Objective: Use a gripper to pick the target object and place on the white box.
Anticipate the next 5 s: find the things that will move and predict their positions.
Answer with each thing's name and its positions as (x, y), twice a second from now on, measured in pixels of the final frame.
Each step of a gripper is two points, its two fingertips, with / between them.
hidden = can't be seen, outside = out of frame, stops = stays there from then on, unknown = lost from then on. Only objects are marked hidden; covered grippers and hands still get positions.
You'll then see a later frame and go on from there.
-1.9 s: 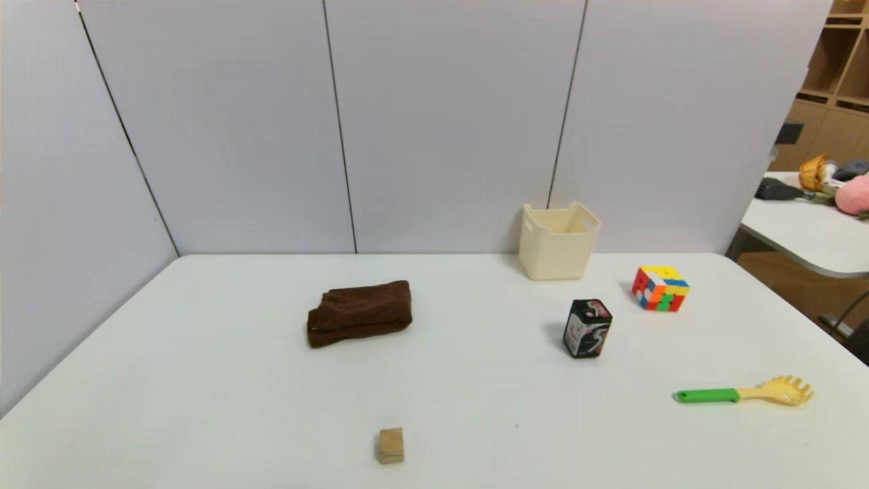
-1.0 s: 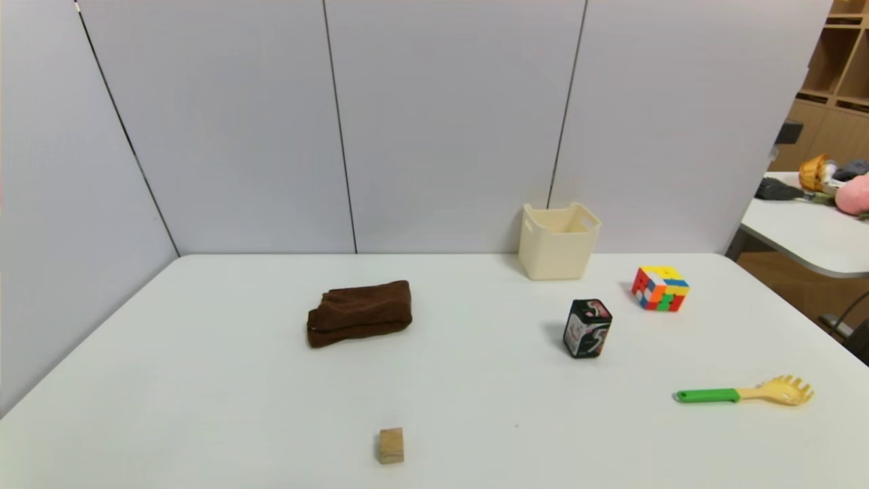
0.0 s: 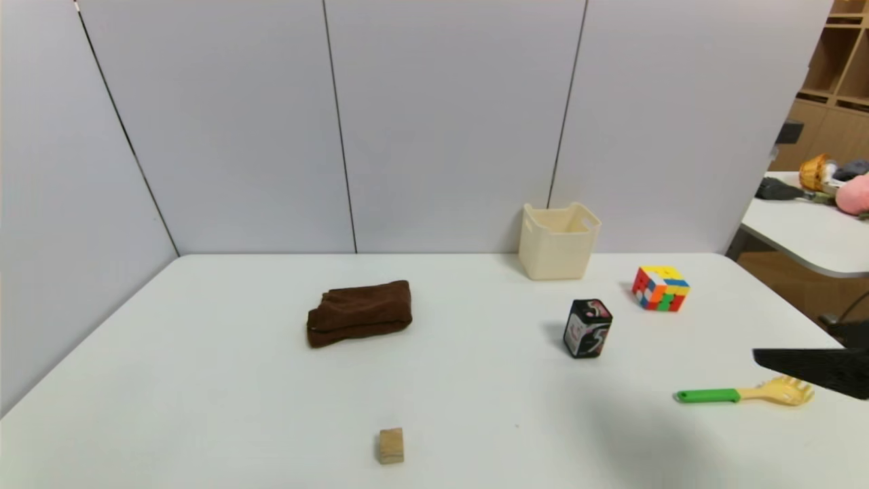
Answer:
robot's right gripper: (752, 353)/(826, 329) (659, 328)/(725, 309) (628, 347)/(689, 326) (579, 312)/(642, 301) (553, 313)/(618, 307) (548, 313)/(612, 310) (549, 311)/(612, 308) (552, 312)/(615, 311) (553, 321)/(617, 318) (561, 322)/(609, 320) (571, 320)/(598, 319)

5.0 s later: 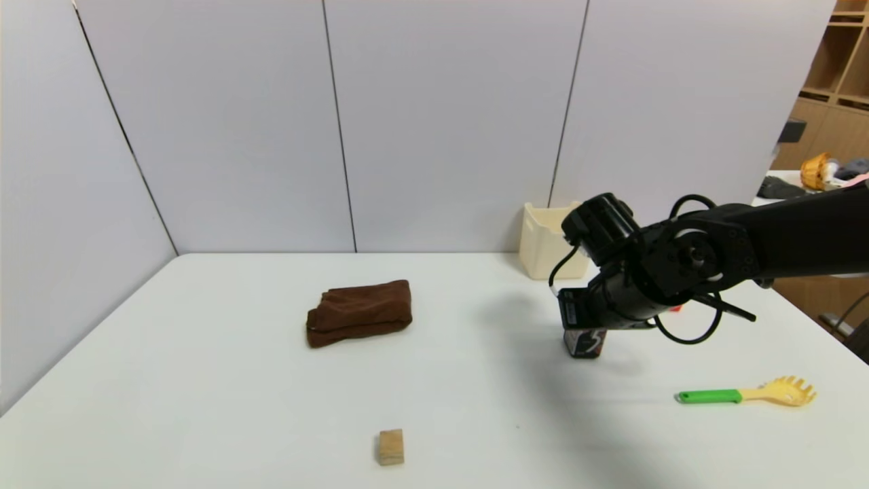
small black printed carton: (585, 329) (584, 293) (581, 229) (570, 200) (563, 203) (561, 213) (555, 241) (554, 249) stops
robot's right gripper: (571, 320)/(598, 319) (570, 291)/(597, 291) (572, 203)/(598, 205) (559, 193)/(582, 196) (555, 196)/(577, 199) (554, 203)/(576, 205) (551, 204)/(575, 207) (541, 203)/(583, 208) (563, 170)/(619, 177) (680, 167)/(767, 179) outside

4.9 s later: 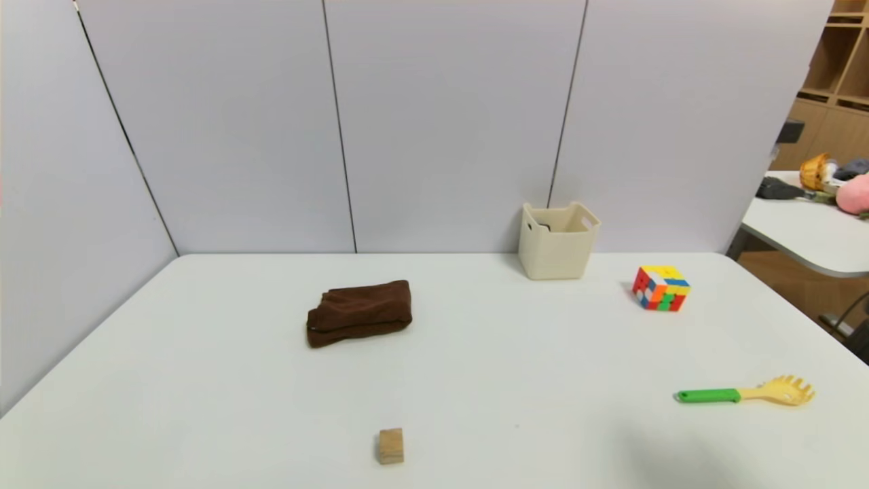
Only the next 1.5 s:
robot's right gripper: (861, 298)/outside outside outside outside

